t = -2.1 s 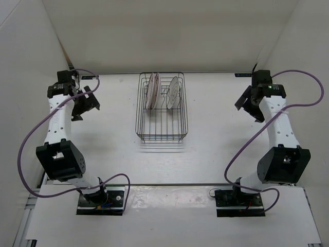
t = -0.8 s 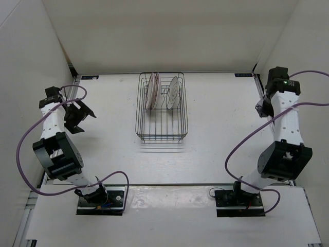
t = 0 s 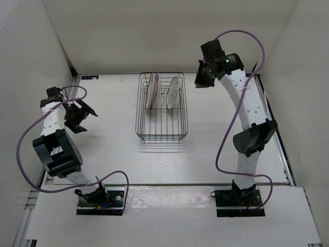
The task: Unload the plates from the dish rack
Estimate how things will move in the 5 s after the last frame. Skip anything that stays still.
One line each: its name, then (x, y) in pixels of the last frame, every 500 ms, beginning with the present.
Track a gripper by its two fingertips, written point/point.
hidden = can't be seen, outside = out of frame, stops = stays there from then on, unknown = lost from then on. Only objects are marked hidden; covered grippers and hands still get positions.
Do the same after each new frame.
robot's left gripper: (87, 129)/(96, 116) (88, 129)/(97, 116) (90, 133)/(99, 119) (90, 135)/(100, 122) (90, 138)/(101, 125) (90, 138)/(101, 125) (91, 137)/(101, 124) (93, 139)/(102, 125) stops
robot's right gripper: (196, 87)/(196, 87) (184, 88)/(200, 92) (188, 88)/(202, 91) (179, 87)/(191, 90) (179, 92)/(185, 93) (180, 91)/(185, 92) (180, 91)/(185, 92) (179, 90)/(188, 91) (177, 81)/(187, 83) (175, 86)/(180, 87) (178, 90)/(180, 90)

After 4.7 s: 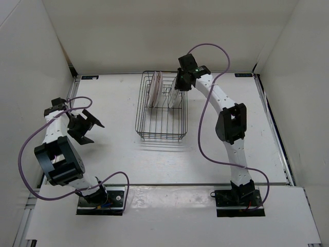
white plate with dark rim: (175, 92) (175, 90) (175, 75) (170, 62) (222, 62) (232, 73) (234, 87) (230, 106) (227, 110) (224, 115) (223, 117)
robot's left gripper: (94, 141)/(103, 127) (95, 141)/(104, 127) (97, 143)/(106, 128) (98, 144)/(106, 129) (100, 144)/(107, 129) (104, 145)/(113, 130) (105, 149)/(114, 134) (105, 149)/(114, 136) (104, 151)/(114, 138) (104, 154)/(115, 141) (105, 154)/(115, 141)
robot's right gripper: (176, 89)/(179, 90) (178, 90)/(180, 90) (182, 75)/(183, 75) (176, 59)/(177, 59) (208, 59)/(209, 59) (242, 77)/(243, 78) (240, 83)/(241, 84) (237, 108)/(238, 108) (234, 114)/(235, 115) (229, 119)/(235, 127) (232, 113)/(243, 124)

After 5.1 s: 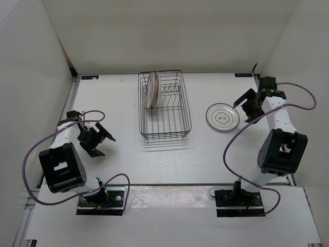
robot's left gripper: (105, 154)/(115, 141) (105, 147)/(115, 135) (105, 129)/(114, 118) (101, 135)/(110, 122) (96, 123)/(100, 107) (92, 97)/(99, 82) (132, 79)/(142, 72) (145, 84)/(154, 79) (143, 82)/(153, 77) (144, 81)/(152, 76) (147, 78)/(155, 73)
robot's right gripper: (234, 108)/(245, 120) (235, 111)/(249, 122) (229, 128)/(243, 138) (229, 116)/(244, 125) (234, 104)/(250, 114) (219, 79)/(230, 89) (225, 82)/(239, 92) (242, 101)/(260, 110) (246, 114)/(265, 123) (247, 125)/(254, 128) (251, 128)/(251, 128)

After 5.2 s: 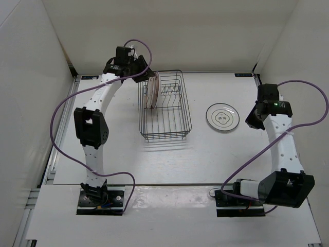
orange sunburst plate: (150, 90) (150, 90) (151, 90) (151, 86) (144, 66) (110, 103) (94, 128) (91, 132) stops
robot's left gripper: (149, 79)/(155, 75) (154, 86)/(157, 85) (155, 85)/(156, 85) (154, 82)/(155, 82) (144, 57)/(145, 57) (117, 94)/(118, 94) (102, 121)/(107, 121) (96, 112)/(113, 109) (86, 123)/(100, 111) (103, 133)/(120, 124) (101, 134)/(119, 128)
robot's right gripper: (252, 126)/(252, 126) (252, 128)/(252, 128) (251, 131)/(251, 131) (251, 129)/(251, 129) (250, 128)/(250, 128) (247, 126)/(247, 126) (248, 125)/(248, 125) (250, 103)/(250, 103) (155, 81)/(155, 81) (154, 74)/(162, 74) (154, 77)/(162, 77)

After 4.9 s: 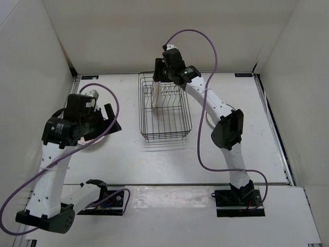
orange sunburst plate: (156, 90) (156, 90) (155, 90) (156, 90) hidden (160, 55) (157, 79) (152, 88) (156, 89) (156, 85) (151, 85)
robot's left gripper: (102, 134)/(120, 128) (103, 137)/(122, 133) (103, 137)/(121, 134) (104, 137)/(123, 136) (103, 139)/(122, 137) (112, 115)/(129, 109) (129, 82)/(136, 74) (134, 88)/(138, 84) (131, 95)/(138, 90) (130, 92)/(138, 87) (133, 87)/(135, 86)
robot's right gripper: (154, 77)/(161, 77) (156, 79)/(162, 77) (158, 86)/(161, 85) (161, 82)/(161, 82) (161, 77)/(161, 77) (170, 55)/(170, 55) (171, 73)/(171, 73) (166, 83)/(166, 83) (169, 85)/(169, 85) (171, 81)/(171, 81) (166, 82)/(166, 82)

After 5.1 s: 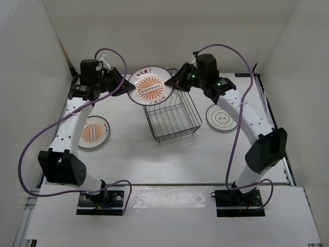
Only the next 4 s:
orange sunburst plate: (150, 85) (129, 86) (101, 98) (95, 122) (94, 130) (92, 131) stops
robot's left gripper: (133, 88)/(135, 87) (123, 86)/(124, 85) (81, 107)/(81, 106) (77, 129)/(78, 129) (77, 139)/(79, 134) (72, 144)/(76, 133) (80, 124)/(84, 113) (104, 145)/(110, 129) (102, 138)/(110, 124)
robot's right gripper: (165, 83)/(165, 83) (161, 78)/(170, 87) (183, 83)/(191, 94) (193, 93)/(200, 104) (197, 99)/(200, 103) (194, 100)/(194, 100) (187, 95)/(187, 95) (237, 85)/(237, 85) (232, 98)/(245, 109)

